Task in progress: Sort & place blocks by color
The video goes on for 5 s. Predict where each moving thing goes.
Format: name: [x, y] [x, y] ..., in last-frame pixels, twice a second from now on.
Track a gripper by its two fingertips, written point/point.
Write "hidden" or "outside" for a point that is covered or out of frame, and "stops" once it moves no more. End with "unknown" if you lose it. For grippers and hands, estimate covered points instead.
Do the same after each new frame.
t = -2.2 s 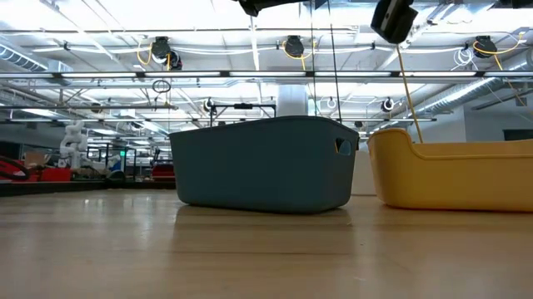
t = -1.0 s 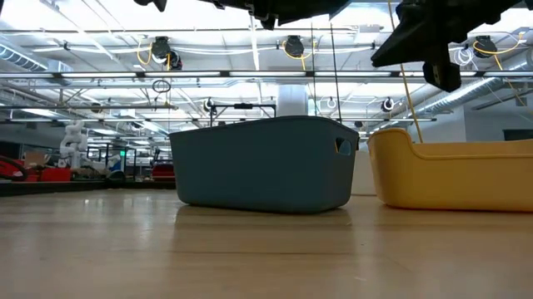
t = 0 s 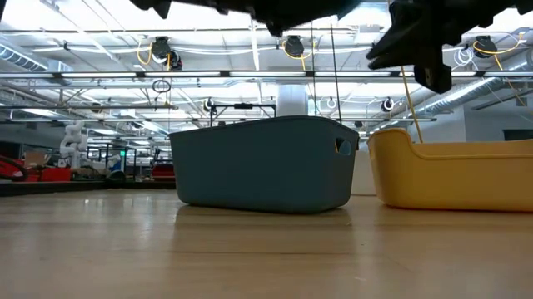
blue block: [346, 7] [361, 39] [361, 60] [360, 59] [360, 58] [361, 56] [382, 68] [400, 78] [406, 97] [413, 112] hidden
robot's left gripper: [341, 1]/outside [354, 32]/[360, 26] [353, 55]/[362, 50] [353, 54]/[362, 50] [353, 54]/[361, 50] [354, 47]/[369, 34] [334, 54]/[356, 47] [270, 25]/[277, 11] [205, 33]/[211, 15] [168, 49]/[173, 28] [163, 48]/[166, 27]
robot's right gripper: [370, 59]/[372, 65] [362, 42]/[375, 75] [345, 34]/[358, 75] [345, 41]/[353, 68] [348, 50]/[351, 62] [348, 44]/[351, 55] [374, 51]/[377, 61] [394, 72]/[395, 81] [402, 88]/[401, 96] [407, 109]/[405, 119] [408, 74]/[400, 101]

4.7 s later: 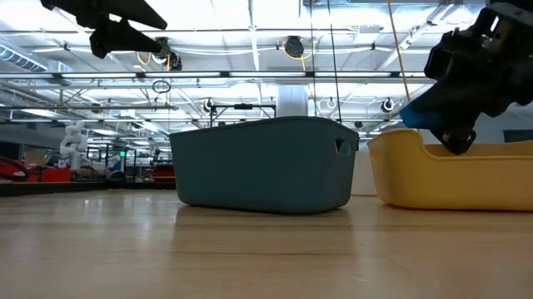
robot's left gripper: [163, 49]/[167, 27] [163, 48]/[166, 27] [153, 44]/[154, 24] [157, 71]/[156, 48] [148, 101]/[146, 82] [143, 115]/[139, 101] [143, 114]/[139, 102] [143, 110]/[139, 98] [142, 84]/[137, 64] [136, 58]/[129, 32] [132, 48]/[123, 20]
robot's right gripper: [412, 107]/[409, 120] [407, 62]/[396, 93] [411, 32]/[395, 62] [411, 30]/[394, 59] [411, 32]/[394, 60] [411, 34]/[394, 62] [411, 33]/[395, 61] [419, 34]/[401, 62] [436, 64]/[417, 88] [441, 27]/[420, 55] [440, 26]/[420, 55]

